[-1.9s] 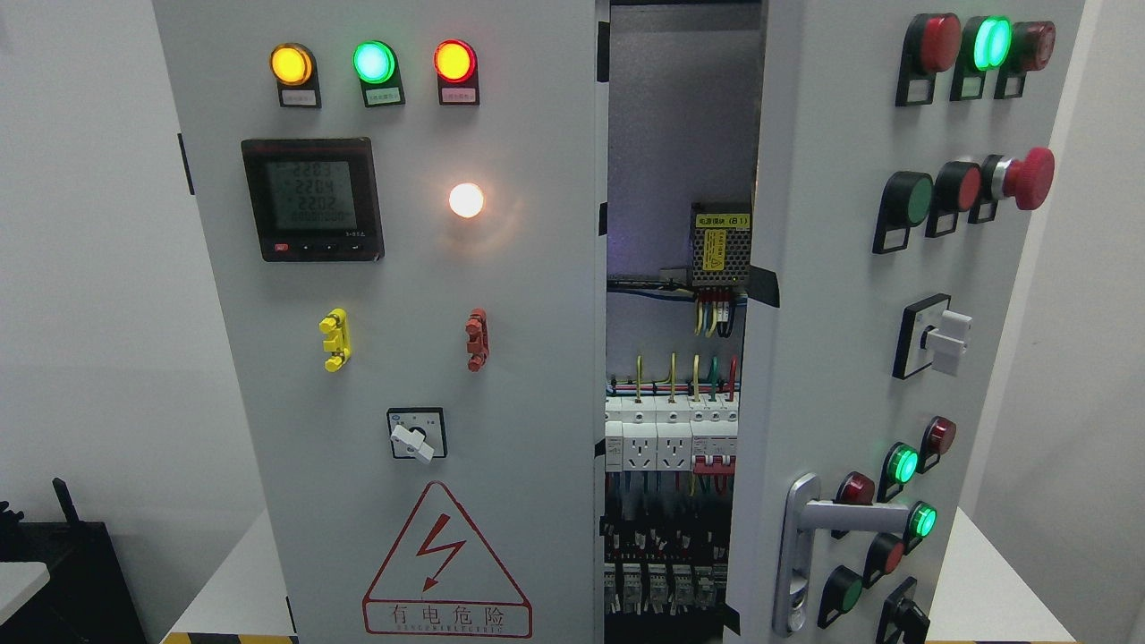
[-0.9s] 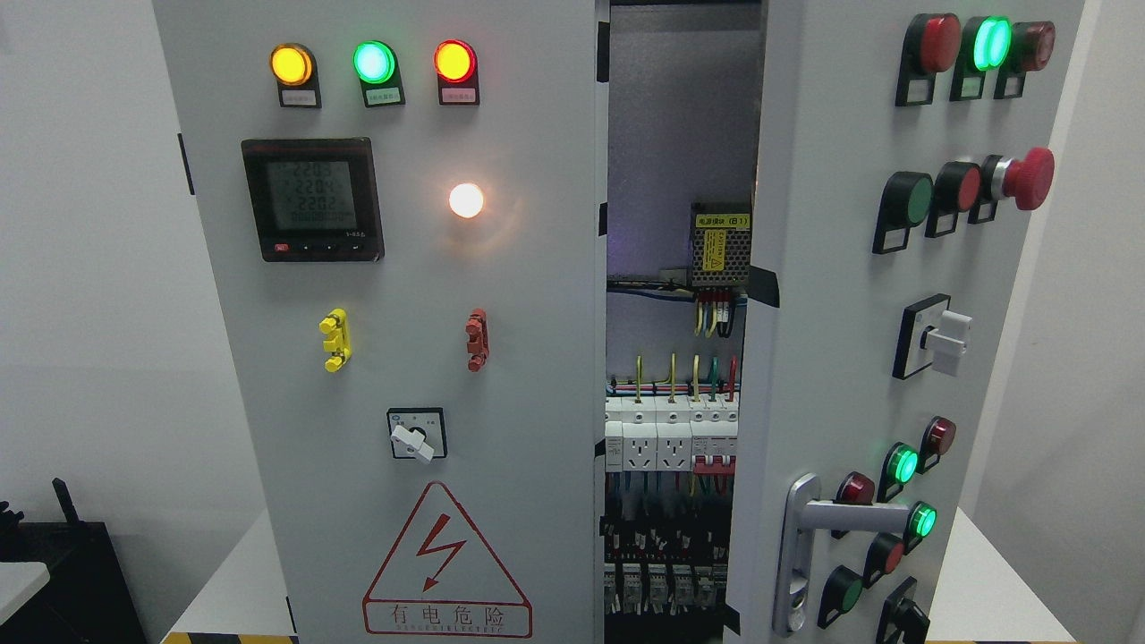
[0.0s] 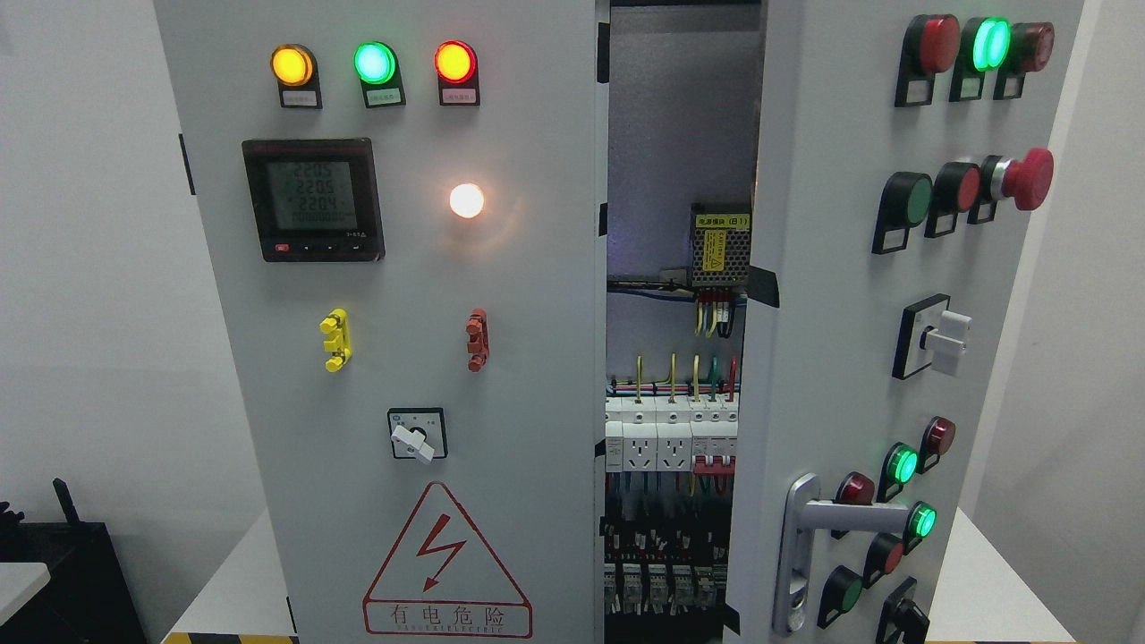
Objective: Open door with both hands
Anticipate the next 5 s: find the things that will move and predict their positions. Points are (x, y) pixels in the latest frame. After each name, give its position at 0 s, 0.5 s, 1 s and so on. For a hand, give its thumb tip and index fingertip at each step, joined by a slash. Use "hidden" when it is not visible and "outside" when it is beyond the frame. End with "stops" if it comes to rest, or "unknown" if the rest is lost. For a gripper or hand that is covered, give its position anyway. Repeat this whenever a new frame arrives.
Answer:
left robot hand: outside outside outside outside outside (0, 630)/(61, 598) (3, 551)/(151, 505) (58, 515)/(239, 482) (112, 469)/(297, 456) (163, 416)/(348, 425) (214, 362)/(400, 393)

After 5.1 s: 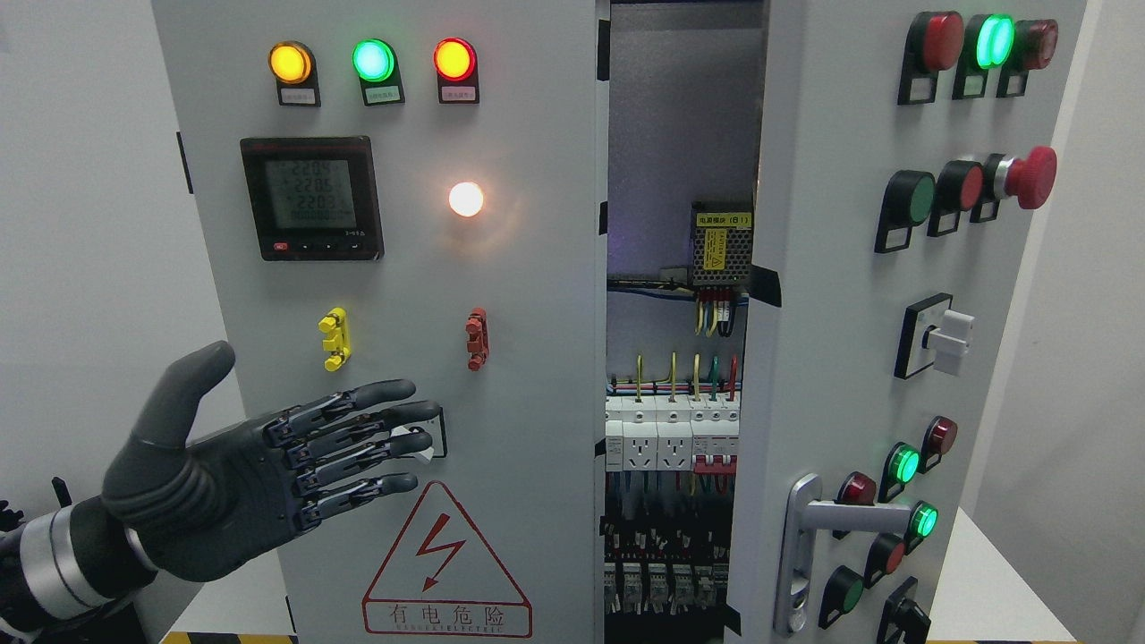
left robot hand: (225, 351)/(412, 386) (327, 346)/(492, 389) (414, 327)/(572, 379) (462, 306)/(622, 366) (488, 297)/(649, 362) (494, 294)/(654, 360) (500, 288)/(658, 355) (536, 273)/(691, 348) (591, 249)/(743, 335) (649, 224)/(795, 313) (715, 220)/(858, 309)

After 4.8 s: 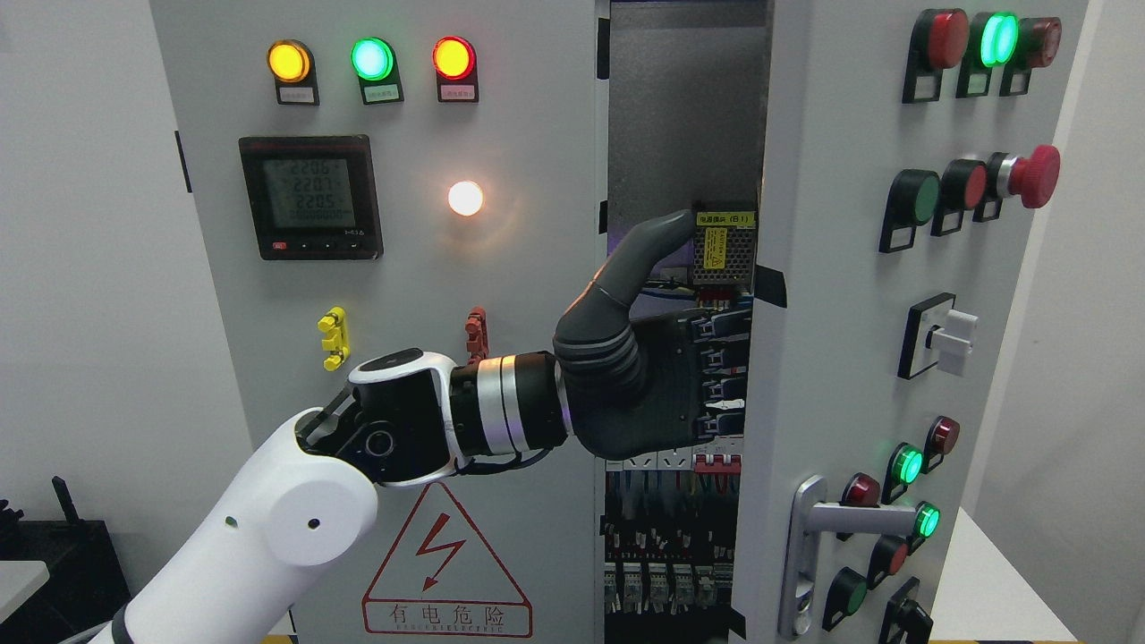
grey cabinet door with lever handle and buttons: (894, 313) (946, 318) (1017, 329) (1053, 342) (1056, 347) (1057, 349) stops
left robot hand: (691, 220)/(830, 311) (764, 226)/(914, 316) (853, 230)/(1023, 326) (932, 232)/(1106, 332) (994, 253)/(1132, 351) (1046, 288)/(1143, 377) (1057, 337)/(1143, 416) (1064, 350)/(1143, 424) (1068, 356)/(1143, 428) (1076, 369)/(1143, 439) (1077, 371)/(1143, 441)

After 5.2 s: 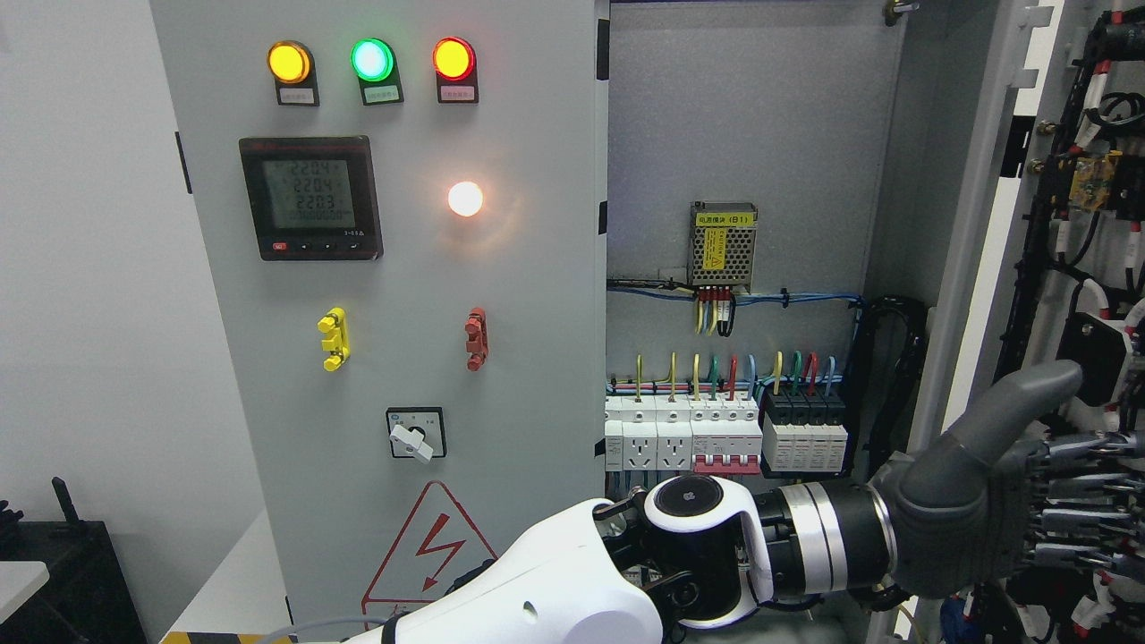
left robot hand: (1077, 372)/(1143, 442) (1084, 376)/(1143, 445) (1098, 373)/(1143, 445) (1107, 374)/(1143, 450) (1105, 370)/(1143, 444) (1038, 337)/(1142, 404) (933, 323)/(1073, 383) (811, 366)/(944, 417) (725, 424)/(849, 471) (678, 491)/(788, 534) (624, 566)/(727, 606)

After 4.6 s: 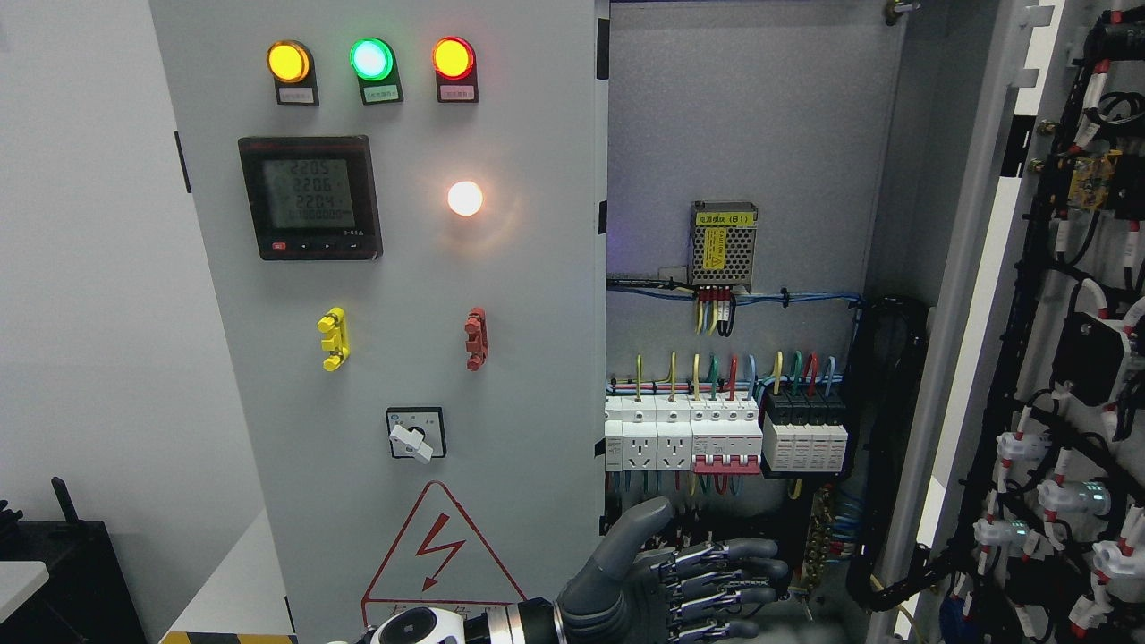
left robot hand: (669, 506)/(776, 547) (612, 583)/(714, 622) (562, 630)/(659, 642) outside outside outside outside outside outside outside outside

